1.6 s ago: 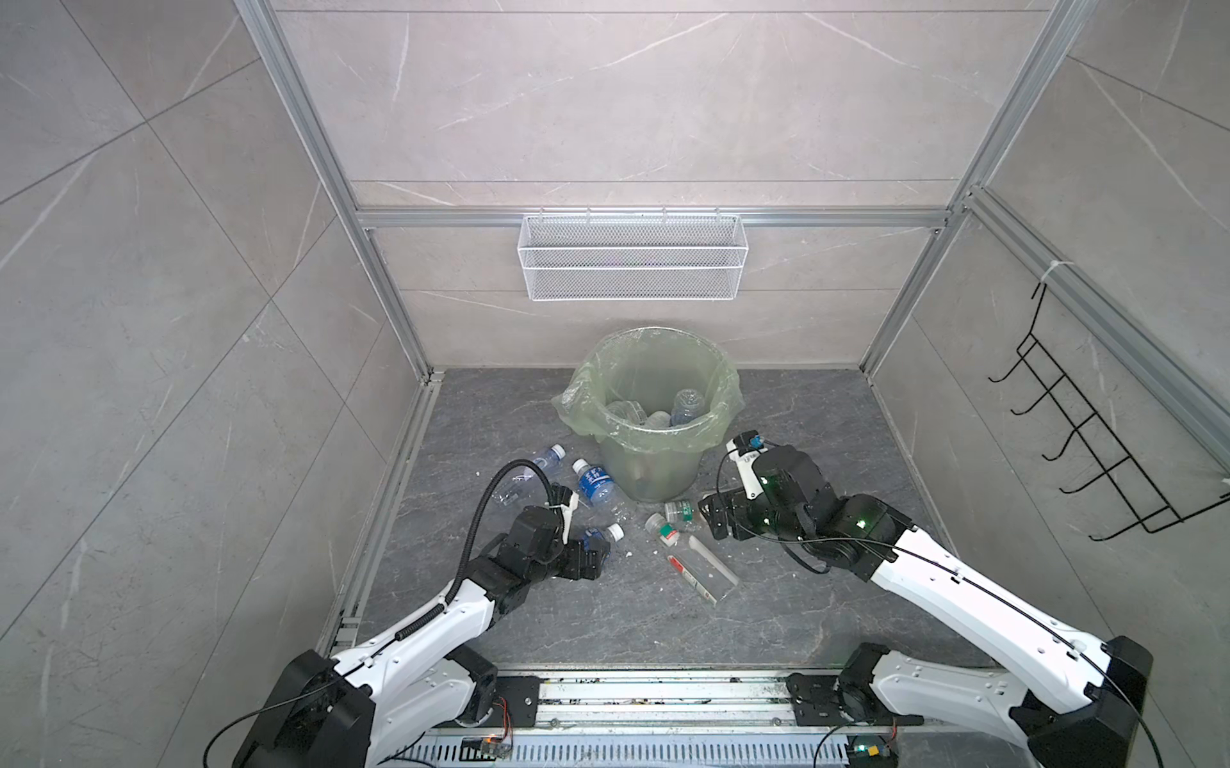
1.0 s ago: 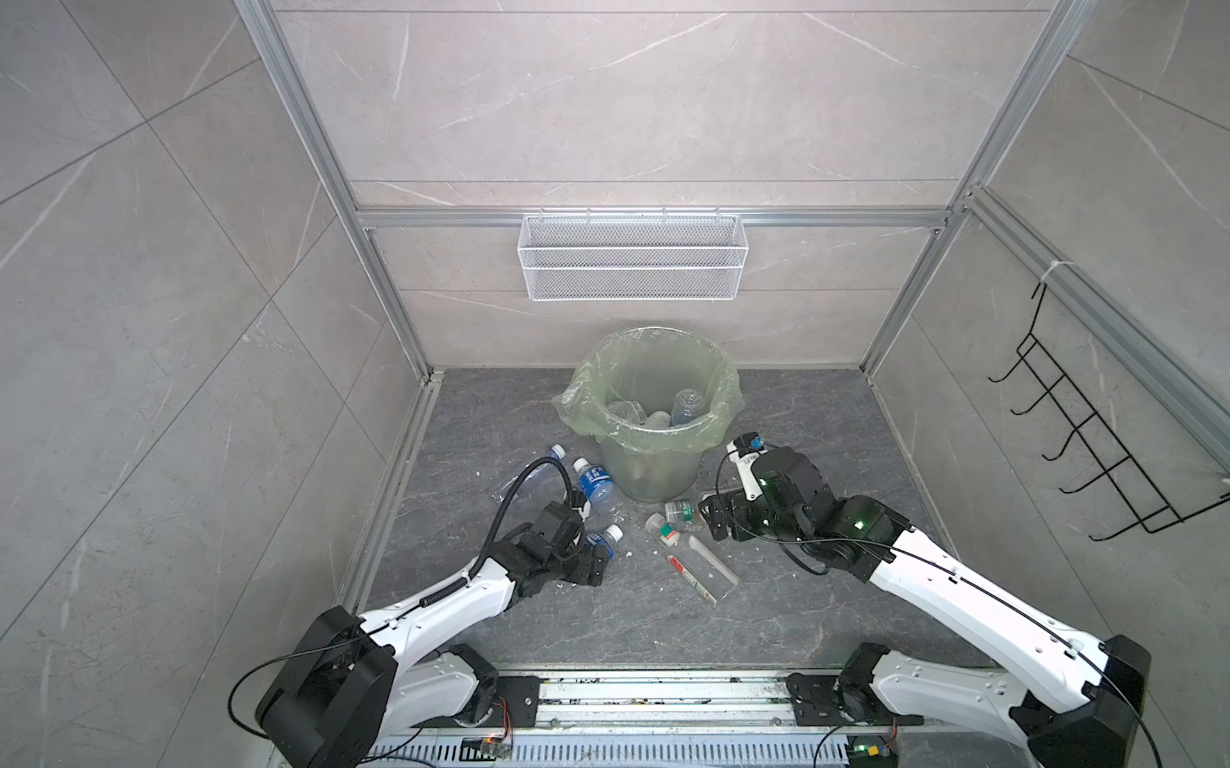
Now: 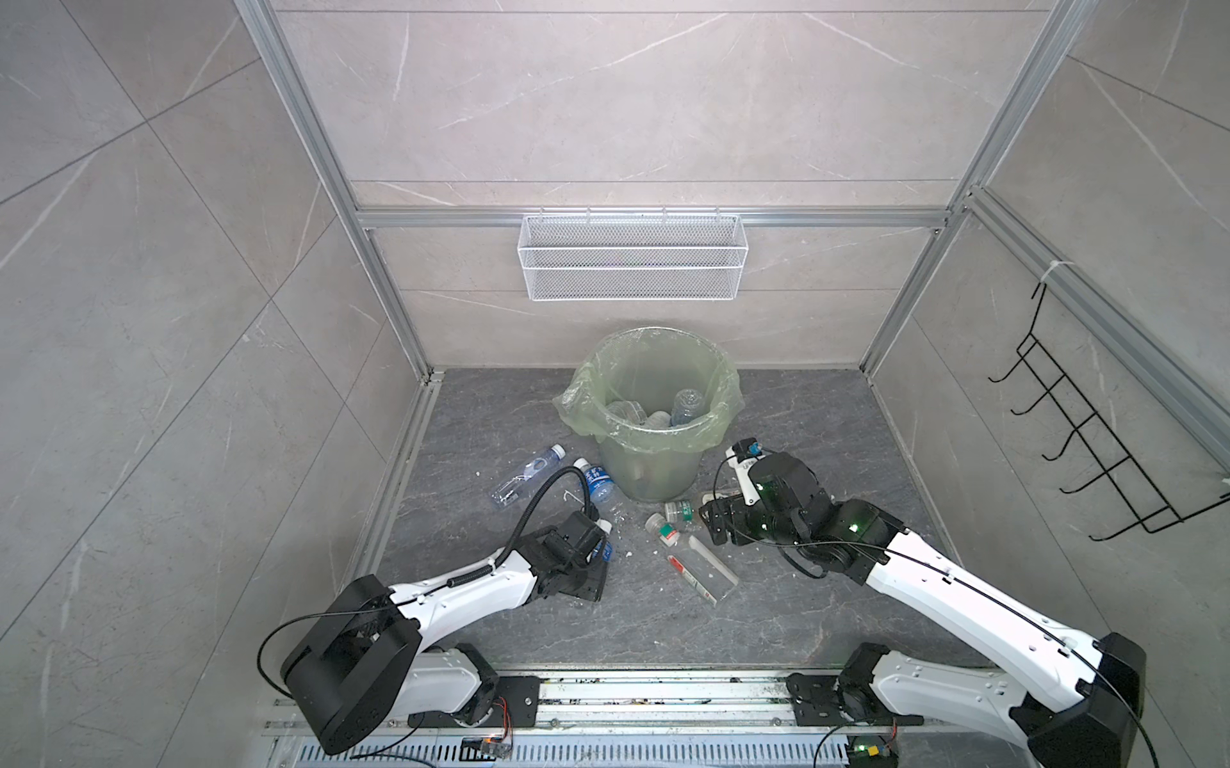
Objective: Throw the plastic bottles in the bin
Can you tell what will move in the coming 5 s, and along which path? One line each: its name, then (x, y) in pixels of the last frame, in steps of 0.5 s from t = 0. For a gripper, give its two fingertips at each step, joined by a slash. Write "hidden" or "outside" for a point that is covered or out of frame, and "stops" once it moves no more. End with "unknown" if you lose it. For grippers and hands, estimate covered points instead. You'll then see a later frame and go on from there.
blue-label plastic bottle: (598, 559) (594, 527) (591, 496) (600, 459) (657, 401) stops
left gripper: (611, 566)/(582, 563) (609, 542)/(578, 536) (607, 517)/(574, 509) (619, 469)/(586, 463) (686, 328)/(663, 340) (653, 359)/(636, 386) (620, 423)/(606, 454) (601, 476)/(590, 507) (597, 494)/(587, 525) (595, 501)/(586, 531) (594, 505)/(584, 533)
right gripper: (700, 507)/(713, 538) (698, 508)/(712, 539) (697, 510)/(710, 540) (696, 511)/(710, 541) (700, 511)/(715, 541) (696, 516)/(711, 547) (685, 532)/(700, 562) (676, 548)/(691, 579) (671, 565)/(697, 573) (673, 575)/(705, 566) (678, 579)/(707, 566)

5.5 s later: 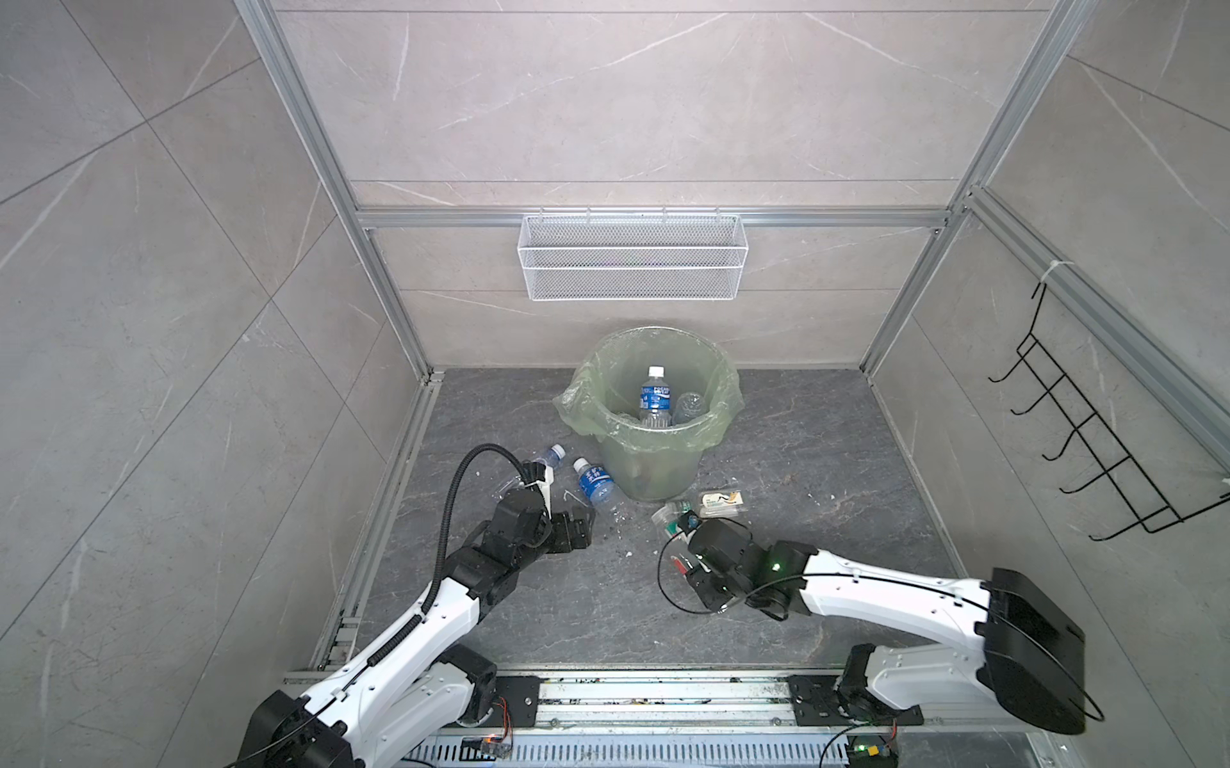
bottle with red and orange label: (698, 561) (711, 532) (694, 487) (665, 435) (647, 402) stops
left gripper: (594, 509)/(584, 538) (595, 510)/(586, 538) (596, 511)/(587, 538) (597, 511)/(588, 539) (596, 504)/(588, 532) (591, 484)/(587, 511) (596, 474)/(597, 501) (602, 472)/(606, 498) (609, 477)/(602, 500) (613, 484)/(591, 501) (611, 488)/(586, 502)
right gripper: (688, 582)/(717, 568) (702, 556)/(732, 546) (692, 479)/(717, 484) (675, 383)/(692, 408) (669, 333)/(681, 371) (687, 376)/(699, 413) (709, 420)/(719, 455) (725, 456)/(732, 489) (727, 472)/(734, 506) stops

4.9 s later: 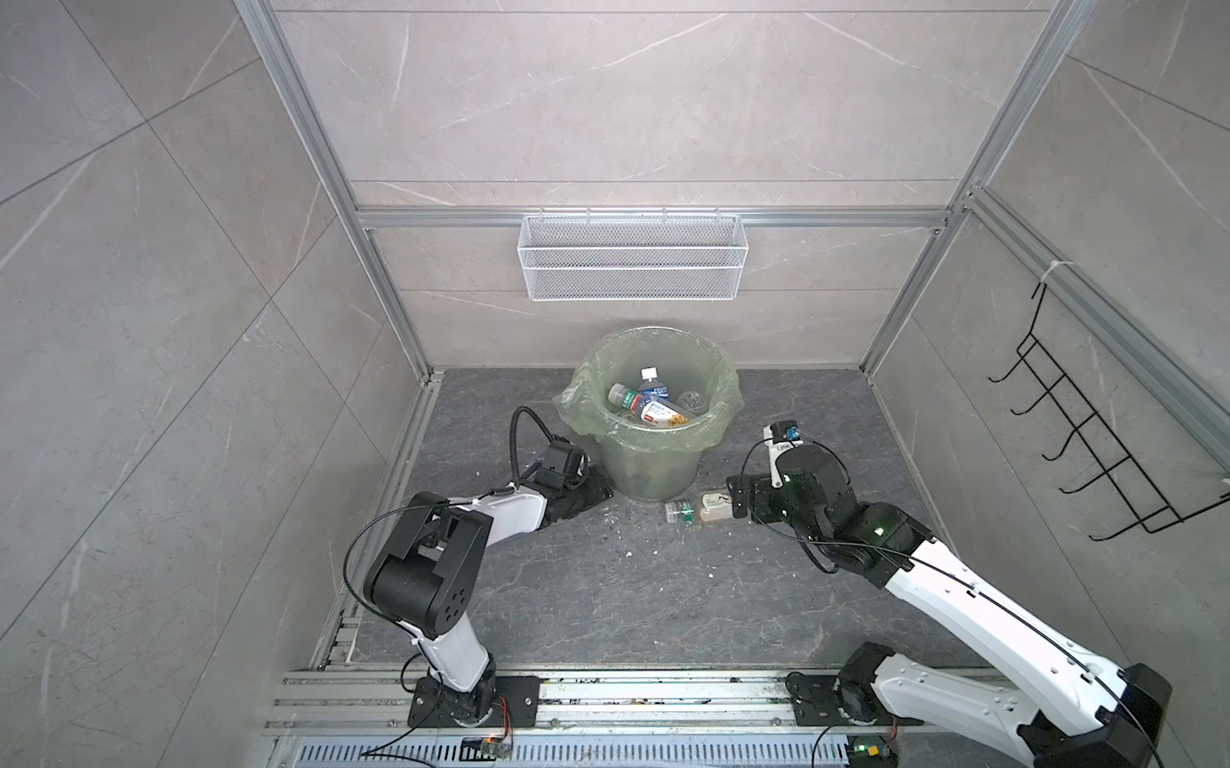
blue-label plastic bottle: (598, 492) (594, 495) (580, 503) (569, 516) (559, 513) (602, 401) (676, 386) stops
left gripper: (611, 488)/(586, 501) (607, 493)/(582, 505) (598, 509)/(569, 516) (588, 524)/(555, 534) (578, 524)/(544, 534) (623, 415)/(586, 422) (653, 334)/(630, 346) (605, 351)/(586, 372) (572, 402)/(568, 429) (557, 437)/(561, 466) (553, 462)/(561, 491)

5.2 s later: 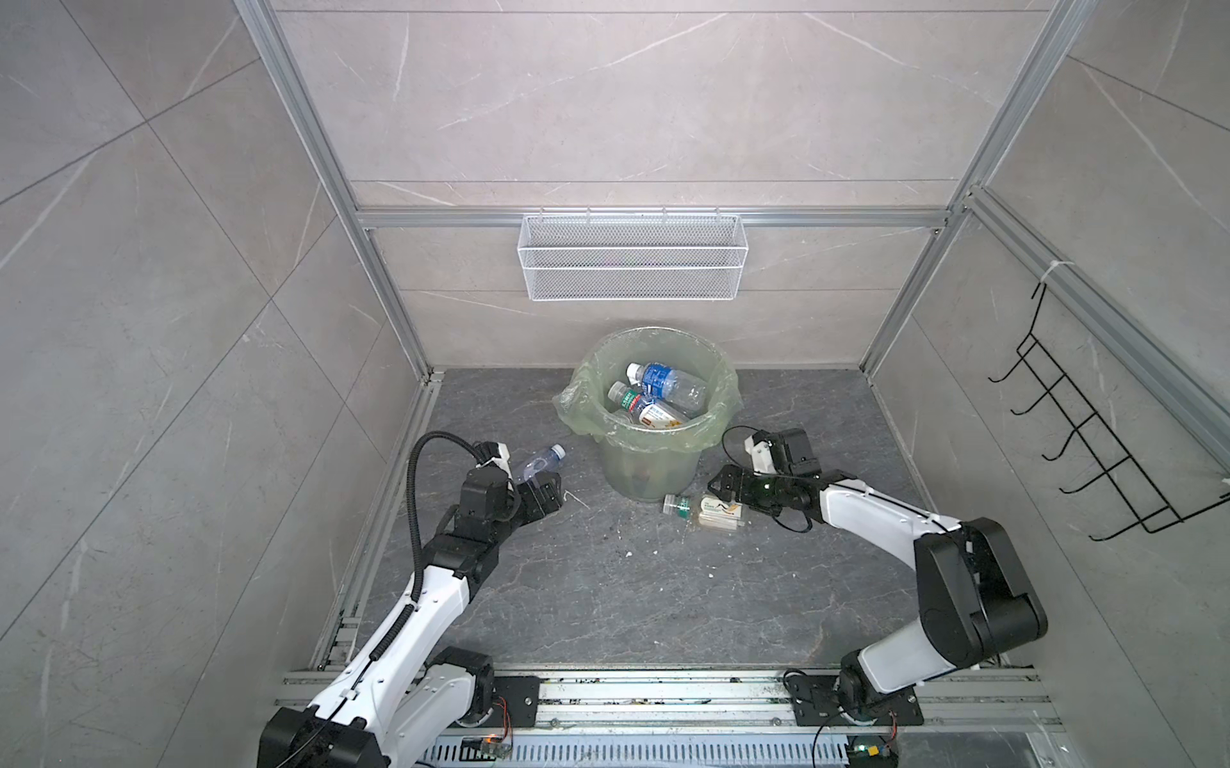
green-neck bottle with cream label: (705, 511) (704, 519) (702, 524) (698, 526) (698, 528) (701, 530) (705, 532) (713, 530) (707, 482) (672, 346) (622, 392)
right gripper: (709, 484)/(725, 503) (698, 507)/(720, 522) (691, 528)/(714, 536) (682, 529)/(711, 530) (682, 534)/(711, 531) (687, 540)/(715, 535) (692, 545)/(721, 540) (700, 549)/(728, 540) (689, 498)/(725, 495) (657, 344)/(697, 357) (667, 348)/(678, 388)

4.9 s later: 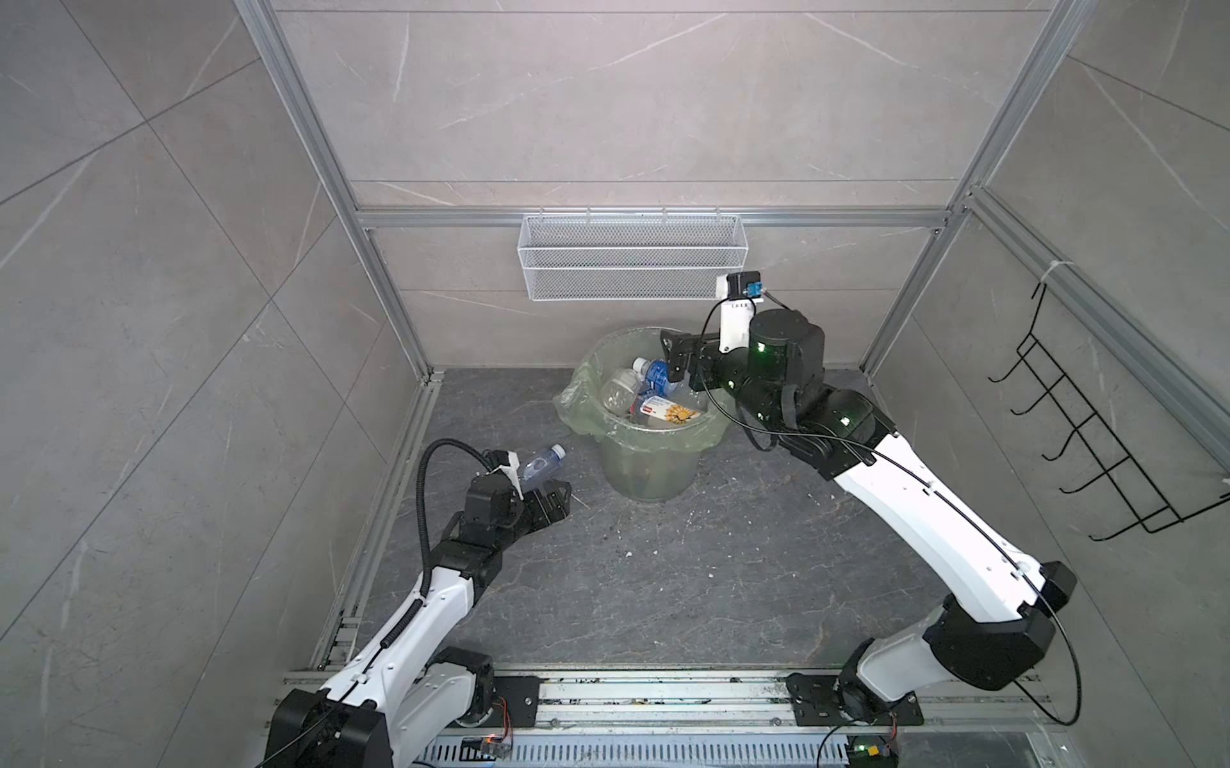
clear bottle with white cap: (529, 474) (529, 474) (529, 474) (530, 476) (536, 479) (542, 484) (545, 494) (550, 505) (567, 519) (611, 558) (665, 607)
left gripper: (563, 482)/(569, 511) (555, 447)/(565, 476) (553, 440)/(555, 468) (542, 457)/(557, 478) (532, 469)/(556, 481) (531, 483)/(557, 486) (533, 496)/(558, 495) (537, 505)/(562, 504) (543, 507)/(573, 510) (584, 524)/(587, 542) (642, 560)/(618, 589)
right gripper: (661, 332)/(673, 372) (692, 413)/(701, 449) (709, 484)/(721, 518) (709, 492)/(721, 524) (708, 492)/(720, 524) (713, 492)/(725, 524) (714, 492)/(726, 524) (711, 493)/(722, 524) (708, 493)/(719, 526) (704, 496)/(717, 527) (704, 504)/(717, 534)

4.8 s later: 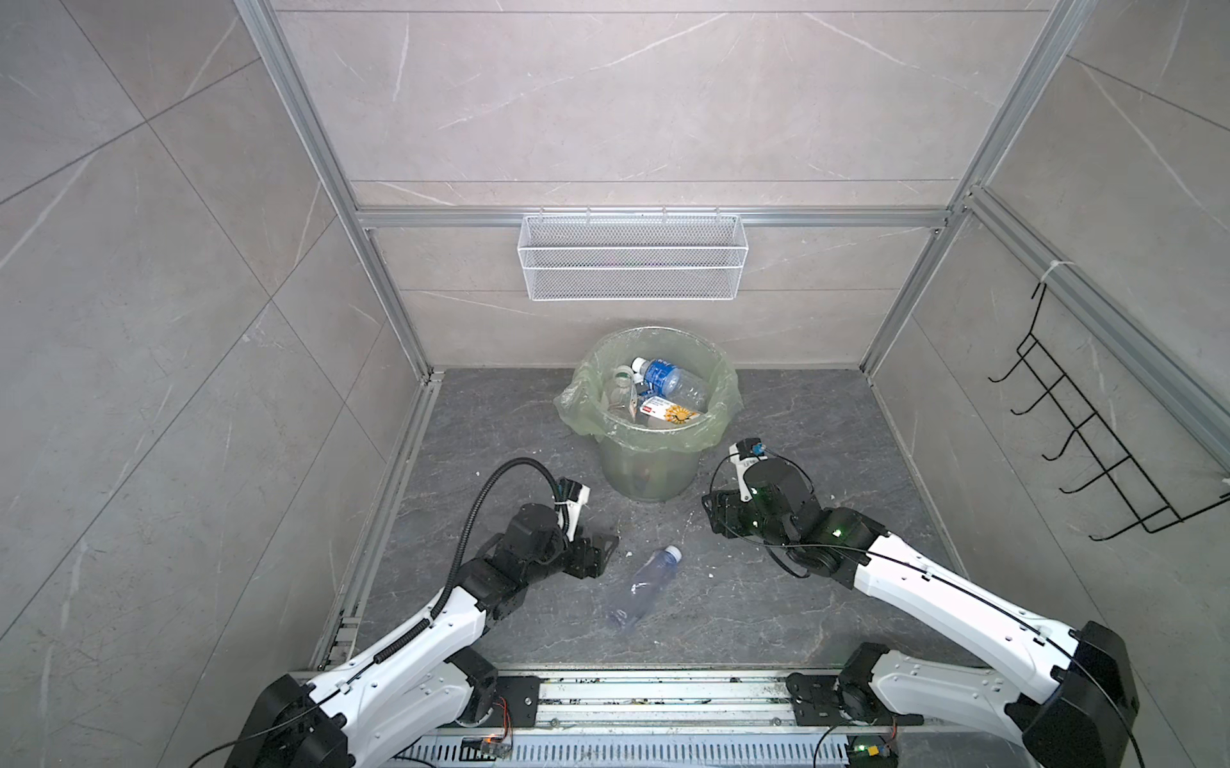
clear bottle with white cap: (644, 588) (703, 641) (746, 677) (761, 689) (766, 691) (750, 675) (714, 652) (651, 586) (616, 541) (615, 486) (634, 420)
left gripper: (617, 538)/(598, 568) (686, 602)/(655, 628) (732, 654)/(700, 680) (752, 667)/(721, 692) (780, 695)/(753, 714) (771, 691)/(744, 708) (734, 673)/(707, 688) (662, 604)/(637, 596) (624, 566)/(597, 554) (627, 490)/(601, 486) (654, 384)/(630, 393)
right gripper: (701, 497)/(715, 528) (710, 514)/(722, 544) (724, 522)/(737, 545) (720, 521)/(735, 540) (711, 510)/(726, 531) (713, 505)/(726, 527) (713, 505)/(726, 526) (711, 510)/(725, 531) (707, 513)/(722, 535) stops

